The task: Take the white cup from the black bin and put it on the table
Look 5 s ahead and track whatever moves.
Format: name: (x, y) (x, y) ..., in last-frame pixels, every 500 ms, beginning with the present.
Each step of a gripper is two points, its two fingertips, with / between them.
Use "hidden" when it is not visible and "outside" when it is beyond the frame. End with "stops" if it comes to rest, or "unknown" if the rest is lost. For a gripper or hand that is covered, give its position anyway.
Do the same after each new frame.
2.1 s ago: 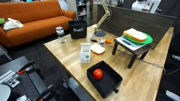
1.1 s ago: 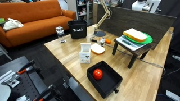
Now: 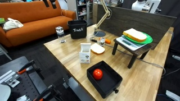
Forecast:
gripper: (55, 8)/(48, 7) (56, 8)/(49, 6) (61, 9)/(53, 9) (70, 15)/(62, 15) (72, 16)/(65, 15) (72, 16)/(65, 15) (73, 17)/(66, 17) (77, 19)/(69, 20) (77, 19)/(69, 20) (83, 20)/(75, 22) (82, 20)/(74, 23)

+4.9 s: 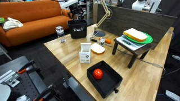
white paper cup: hidden hidden hidden hidden hidden (84, 26) (84, 23) (84, 20) (83, 17) (81, 11) (77, 11)
gripper: (83, 19)/(75, 22) (81, 24)/(73, 25) (81, 27)/(74, 28) (81, 29)/(76, 30) (80, 26)/(79, 27) (80, 23)/(80, 23) (81, 21)/(81, 21) (81, 17)/(81, 17) (80, 14)/(80, 14) (78, 5)/(77, 5) (75, 7)/(75, 7)

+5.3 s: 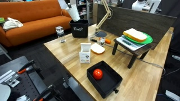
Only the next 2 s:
white paper cup: (73, 13) (64, 22) (60, 29) (60, 35) (60, 42)
gripper: (71, 8)/(71, 8) (61, 15)/(61, 15) (60, 29)/(60, 29) (60, 35)/(61, 34) (59, 35)/(61, 33)

